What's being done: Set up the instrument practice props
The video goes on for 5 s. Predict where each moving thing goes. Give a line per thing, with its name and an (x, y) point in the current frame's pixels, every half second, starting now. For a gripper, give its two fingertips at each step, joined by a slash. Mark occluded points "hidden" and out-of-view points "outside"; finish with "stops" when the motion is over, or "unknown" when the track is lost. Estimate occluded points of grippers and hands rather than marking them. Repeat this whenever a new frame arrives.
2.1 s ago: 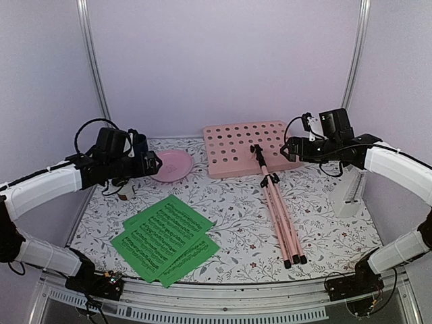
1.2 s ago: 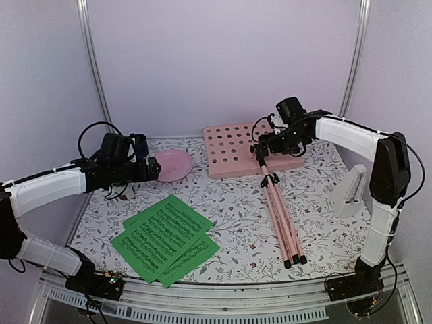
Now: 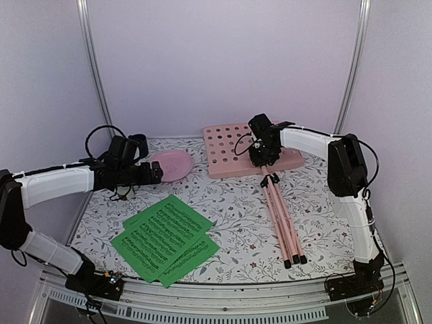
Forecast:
pink music stand: (258, 173) (262, 142) (267, 106) (270, 91) (271, 87) (270, 84) (271, 81) (272, 78) (270, 74) (267, 80) (267, 78)
robot's left gripper: (138, 176)/(162, 173) (138, 168)/(162, 165) (134, 148)/(157, 144) (139, 143)/(158, 143) (186, 167)/(199, 176) (243, 179)/(255, 191) (250, 182)/(258, 189) (247, 181)/(249, 183) (227, 170)/(229, 172) (223, 174)/(225, 177) (203, 193)/(203, 193)
robot's right gripper: (257, 162)/(264, 161) (258, 161)/(264, 160) (265, 110)/(271, 110) (277, 71)/(282, 71) (278, 71)/(282, 72) (276, 69)/(280, 70) (278, 68)/(283, 69) (279, 68)/(284, 69) (273, 66)/(279, 67) (267, 70)/(273, 71) (271, 60)/(277, 61)

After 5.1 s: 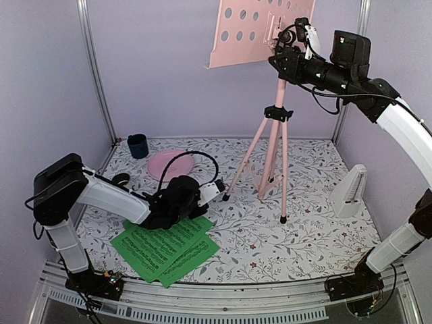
pink music stand: (267, 77) (264, 80) (259, 83) (254, 85) (250, 87) (250, 92) (249, 93) (249, 94) (251, 94) stops
robot's left gripper: (204, 191)/(205, 193) (213, 160)/(228, 178) (240, 141)/(253, 154) (241, 148)/(244, 152) (236, 152)/(239, 155) (234, 154)/(237, 157) (236, 159)/(239, 163) (238, 159)/(240, 162) (229, 169)/(241, 187) (224, 180)/(233, 199) (228, 170)/(234, 185)
robot's right gripper: (271, 58)/(277, 58) (267, 63)/(273, 63) (263, 66)/(269, 66) (261, 66)/(267, 66) (255, 70)/(261, 69) (251, 78)/(257, 76) (250, 85)/(256, 82) (246, 74)/(262, 67) (264, 88)/(284, 79) (268, 146)/(287, 141) (271, 182)/(287, 179)

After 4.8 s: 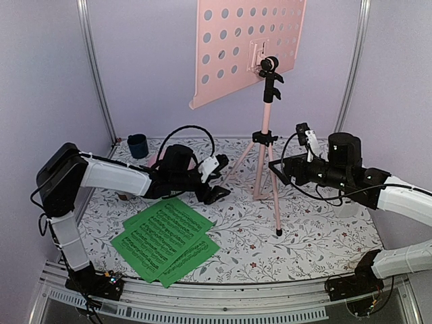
pink music stand: (253, 94) (253, 94) (253, 94) (247, 95) (238, 94) (228, 93) (232, 95) (234, 97) stops
robot's left gripper: (220, 176)/(229, 193) (230, 175)/(235, 188) (229, 182)/(231, 188) (222, 185)/(223, 187) (214, 185)/(215, 187) (205, 181)/(207, 183) (211, 181)/(214, 183) (214, 182)/(225, 193) (213, 182)/(224, 195) (214, 184)/(224, 196) (216, 186)/(225, 198)
robot's right gripper: (269, 165)/(287, 160) (269, 196)/(286, 191) (267, 211)/(279, 206) (274, 210)/(276, 208) (275, 209)/(277, 207) (268, 193)/(270, 191) (271, 185)/(277, 182) (269, 173)/(286, 165) (268, 167)/(288, 159) (271, 169)/(290, 163) (271, 169)/(290, 163)

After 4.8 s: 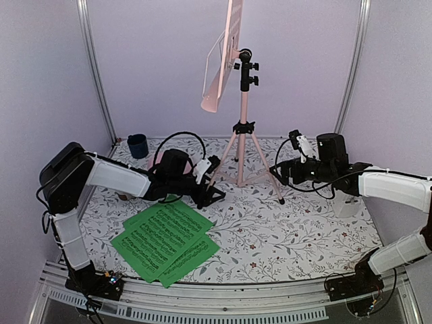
pink music stand: (236, 97) (238, 101) (252, 99) (267, 97) (271, 97) (271, 97) (271, 97) (266, 94) (258, 90) (250, 86) (250, 87)
robot's left gripper: (215, 185)/(224, 196) (219, 190)/(228, 202) (236, 205)/(245, 218) (235, 206)/(243, 222) (222, 163)/(229, 179) (234, 163)/(239, 178) (235, 156)/(239, 166) (234, 163)/(235, 165) (211, 167)/(213, 169) (210, 170)/(213, 172) (211, 173)/(213, 174)
robot's right gripper: (271, 169)/(290, 164) (272, 168)/(291, 162) (273, 169)/(293, 163) (280, 171)/(300, 166) (281, 175)/(301, 171) (283, 179)/(302, 175) (284, 180)/(303, 177) (284, 181)/(303, 178) (279, 183)/(297, 181) (267, 180)/(284, 178) (262, 172)/(279, 170)

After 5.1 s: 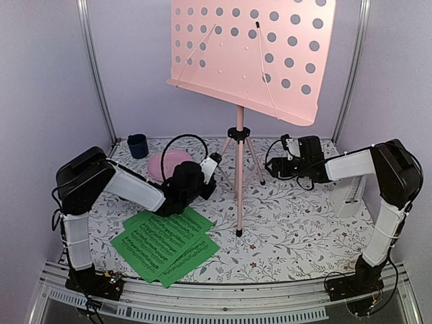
robot's left gripper: (211, 173)/(213, 175) (211, 173)/(214, 174) (212, 173)/(214, 174) (213, 173)/(216, 175) (214, 173)/(217, 175) (215, 173)/(218, 174) (214, 172)/(216, 174) (214, 169)/(216, 171) (212, 171)/(214, 173) (207, 174)/(218, 182) (202, 169)/(214, 178)
robot's right gripper: (266, 166)/(283, 165) (267, 177)/(282, 174) (259, 176)/(272, 168) (258, 170)/(269, 162) (259, 169)/(265, 163) (261, 166)/(263, 164) (262, 167)/(264, 164) (262, 162)/(264, 160) (264, 158)/(277, 143) (255, 186)/(268, 176) (245, 200)/(256, 195)

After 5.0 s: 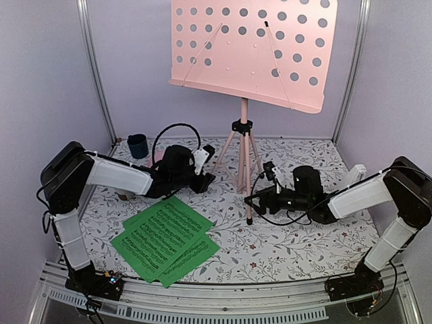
pink music stand: (250, 80) (250, 80) (256, 81) (259, 82) (259, 82) (259, 83) (257, 80) (255, 74) (254, 70) stops
robot's left gripper: (202, 169)/(214, 178) (210, 164)/(217, 171) (211, 173)/(212, 174) (218, 167)/(226, 177) (228, 169)/(229, 172) (223, 174)/(225, 177) (223, 173)/(225, 176) (224, 166)/(226, 168) (225, 161)/(227, 163) (218, 165)/(230, 175) (191, 147)/(214, 159)
robot's right gripper: (245, 200)/(256, 195) (246, 202)/(252, 200) (255, 203)/(257, 203) (256, 206)/(259, 205) (261, 206)/(263, 205) (269, 211)/(271, 210) (267, 208)/(269, 207) (269, 195)/(271, 194) (280, 188)/(280, 188) (277, 190)/(288, 186) (281, 176)/(299, 171)

